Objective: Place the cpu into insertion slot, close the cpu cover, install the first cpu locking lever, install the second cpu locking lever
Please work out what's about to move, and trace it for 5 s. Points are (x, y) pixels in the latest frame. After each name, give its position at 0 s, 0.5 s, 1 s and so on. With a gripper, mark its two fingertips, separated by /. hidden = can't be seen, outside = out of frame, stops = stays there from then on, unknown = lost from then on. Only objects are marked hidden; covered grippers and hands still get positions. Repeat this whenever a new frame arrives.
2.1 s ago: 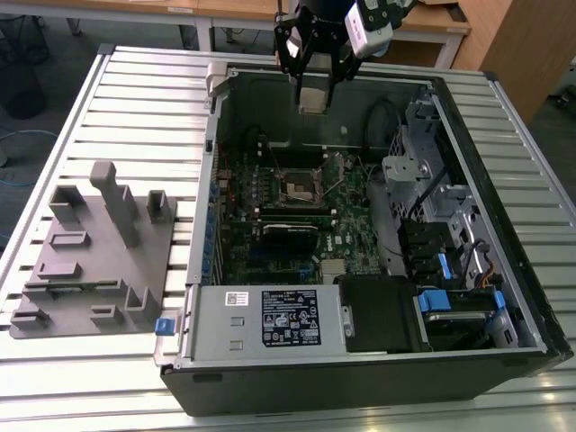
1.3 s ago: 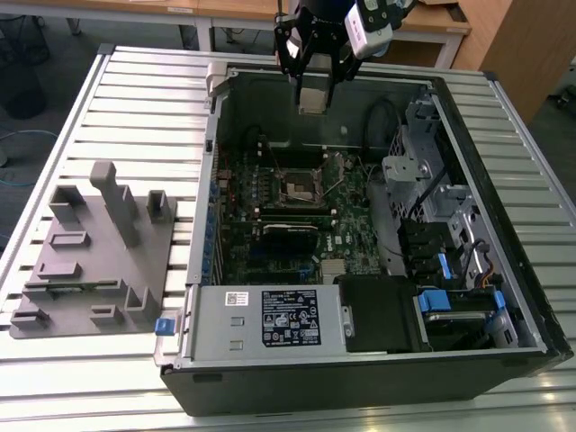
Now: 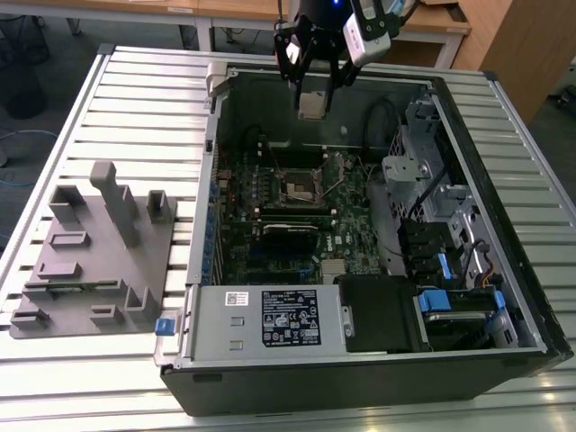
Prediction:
silver square CPU: (311, 106) (311, 108) (311, 108) (311, 110) (311, 113) (311, 118) (310, 123) (309, 130) (309, 132) (309, 133) (308, 137)
black robot gripper: (296, 110)/(328, 112) (296, 111)/(327, 113) (296, 112)/(327, 114) (296, 113)/(327, 115) (296, 116)/(326, 119) (295, 121)/(325, 123) (295, 126)/(325, 128) (294, 131)/(324, 134) (294, 134)/(324, 137) (294, 136)/(324, 138) (294, 139)/(323, 142)

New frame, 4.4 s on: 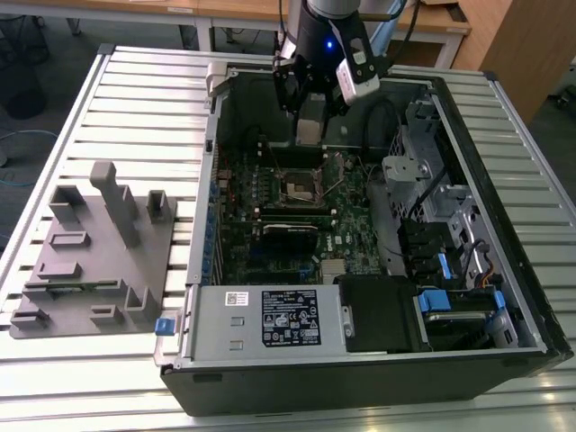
silver square CPU: (309, 132) (308, 136) (308, 140) (307, 143) (307, 146) (307, 147) stops
black robot gripper: (294, 135)/(324, 138) (294, 138)/(323, 141) (293, 142)/(322, 144) (293, 145)/(322, 147) (293, 148)/(321, 151) (292, 149)/(321, 151) stops

